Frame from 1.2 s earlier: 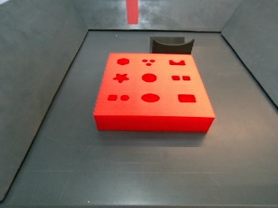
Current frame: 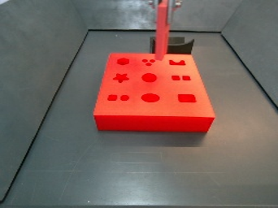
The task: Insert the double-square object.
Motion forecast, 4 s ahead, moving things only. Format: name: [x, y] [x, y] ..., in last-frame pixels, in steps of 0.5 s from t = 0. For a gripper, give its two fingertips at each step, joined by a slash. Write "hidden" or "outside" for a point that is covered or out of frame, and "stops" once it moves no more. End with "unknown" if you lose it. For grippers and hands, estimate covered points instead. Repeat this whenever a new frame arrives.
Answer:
red double-square peg: [162, 30] [173, 35] [181, 41] [187, 48] [190, 53] [188, 54] [187, 55] [184, 64] [182, 69]
robot gripper: [169, 23]/[158, 21] [179, 29]/[169, 26] [186, 37]/[178, 33] [191, 43]/[184, 39] [193, 48]/[188, 43] [191, 51]/[187, 45] [189, 53]/[187, 47] [185, 62]/[183, 56] [183, 67]/[181, 61]

